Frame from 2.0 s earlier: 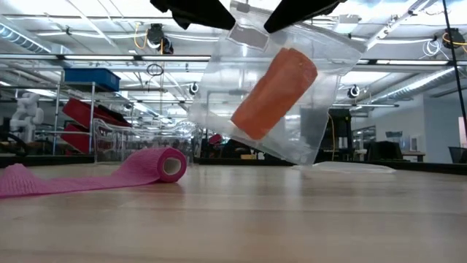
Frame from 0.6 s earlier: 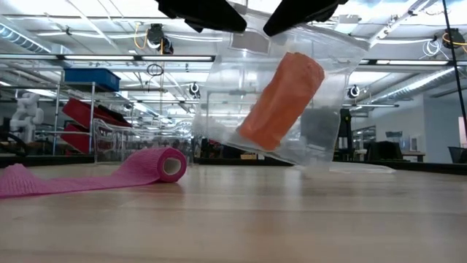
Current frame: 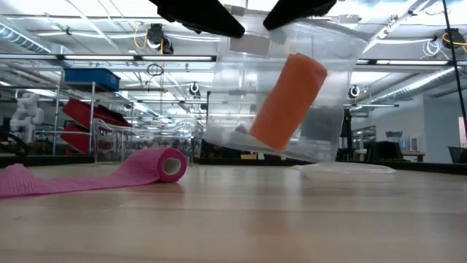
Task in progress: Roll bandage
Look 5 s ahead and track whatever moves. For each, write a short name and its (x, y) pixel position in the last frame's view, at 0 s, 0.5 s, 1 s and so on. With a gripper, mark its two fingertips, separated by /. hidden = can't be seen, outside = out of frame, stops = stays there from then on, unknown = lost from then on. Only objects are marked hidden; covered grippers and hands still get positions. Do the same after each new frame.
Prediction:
clear zip bag with orange bandage roll: (283, 88) (273, 92) (270, 94) (252, 92) (238, 90) (240, 89) (246, 83) (242, 82) (238, 81) (233, 85) (228, 94)
robot's left gripper: (241, 34)/(241, 34) (239, 41)/(239, 41) (238, 41)/(238, 41) (238, 39)/(238, 39) (230, 18)/(230, 18) (227, 29)/(227, 29) (221, 20)/(221, 20) (218, 19)/(218, 19) (217, 20)/(217, 20) (217, 20)/(217, 20) (215, 27)/(215, 27)
robot's right gripper: (268, 23)/(267, 24) outside/(241, 7) (230, 25)/(231, 26) (238, 27)/(238, 27) (248, 24)/(248, 24) (271, 36)/(271, 36) (314, 47)/(314, 47) (325, 49)/(325, 49) (329, 46)/(326, 52) (257, 33)/(263, 41) (244, 51)/(244, 52)

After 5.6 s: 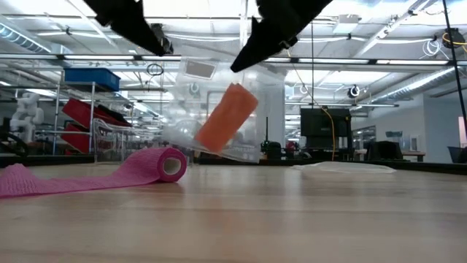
clear zip bag with orange bandage roll: (221, 104) (193, 61) (184, 91) (175, 121) (172, 134) (173, 136) (173, 137) (173, 137) (173, 137) (177, 137) (196, 137)
clear plastic bin: (147, 142) (147, 142) (147, 142) (147, 142) (147, 142) (147, 142) (147, 142) (147, 142) (147, 142) (152, 142) (171, 143)
robot's left gripper: (163, 55)/(163, 55) (133, 58)/(135, 58) (120, 62)/(123, 63) (112, 52)/(115, 52) (112, 55)/(115, 55) (113, 57)/(116, 57) (113, 64)/(115, 64) (108, 78)/(110, 79) (111, 77)/(113, 78) (114, 75)/(115, 75) (114, 74)/(116, 75)
robot's right gripper: (234, 68)/(234, 68) (207, 37)/(207, 37) (180, 59)/(180, 59) (180, 98)/(180, 98) (180, 120)/(180, 120) (174, 110)/(178, 107) (175, 93)/(181, 89) (190, 94)/(190, 97) (186, 108)/(184, 108) (189, 121)/(188, 121) (203, 126)/(202, 126)

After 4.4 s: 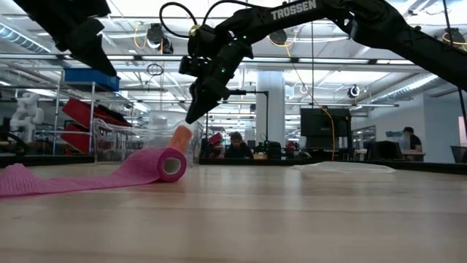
clear zip bag with orange bandage roll: (173, 137) (192, 137) (206, 137) (205, 138) (205, 138) (204, 138) (198, 140) (203, 138) stops
clear plastic bin: (147, 142) (168, 143) (181, 143) stops
robot's right gripper: (188, 121)/(187, 120) (199, 125)/(199, 125) (212, 113)/(212, 113) (205, 97)/(205, 97) (227, 108)/(227, 108) (233, 117)/(233, 117) (218, 116)/(218, 116) (243, 113)/(243, 113) (228, 85)/(228, 85) (212, 89)/(212, 89) (173, 85)/(173, 85)

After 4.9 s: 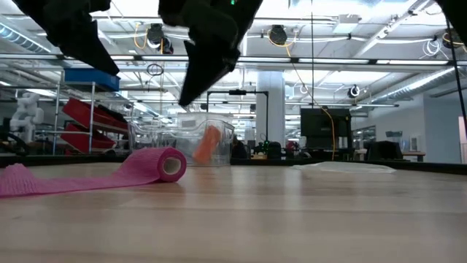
pink bandage: (123, 173) (123, 173) (123, 173) (123, 173) (123, 173) (123, 173) (123, 173) (127, 172) (143, 161) (185, 125) (226, 92)
robot's left gripper: (117, 74)/(118, 73) (123, 71)/(123, 69) (120, 102)/(118, 102) (134, 115)/(133, 116) (138, 116)/(137, 117) (128, 121)/(127, 123) (125, 133)/(123, 134) (136, 153)/(134, 155) (131, 124)/(129, 124) (147, 35)/(144, 32) outside
robot's right gripper: (184, 101)/(184, 101) (194, 49)/(195, 49) (205, 84)/(205, 84) (193, 137)/(199, 137) (187, 135)/(196, 136) (184, 142)/(193, 141) (171, 164)/(181, 160) (177, 164)/(184, 159) (197, 144)/(198, 144) (231, 50)/(231, 50) outside

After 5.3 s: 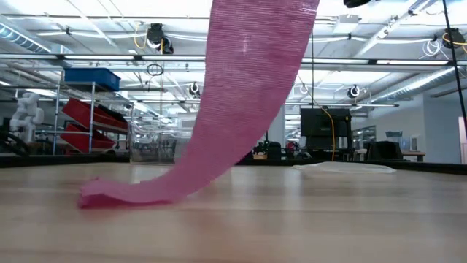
pink bandage: (238, 94) (235, 99) (239, 99) (239, 98) (239, 95) (240, 95) (243, 91) (246, 90) (253, 95) (260, 93) (270, 74)
robot's right gripper: outside outside outside (288, 4)/(288, 4) (284, 7)/(284, 8) (284, 5)/(284, 6) (284, 1)/(284, 3) outside (313, 29)/(314, 40) (277, 65)/(278, 76) (282, 93)/(282, 93)

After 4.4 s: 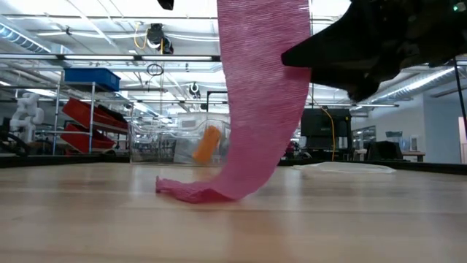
pink bandage: (258, 96) (268, 78) (278, 59) (282, 41) (269, 28) (276, 31) (274, 29) (268, 5) (275, 10) (263, 49) (258, 58)
robot's left gripper: outside outside outside outside (229, 25)/(228, 24) (235, 39)/(235, 38) (235, 46)/(235, 46) (230, 4)/(230, 4) outside outside outside
robot's right gripper: (283, 60)/(284, 71) (280, 96)/(280, 96) (293, 39)/(293, 39) outside outside outside outside outside outside outside outside

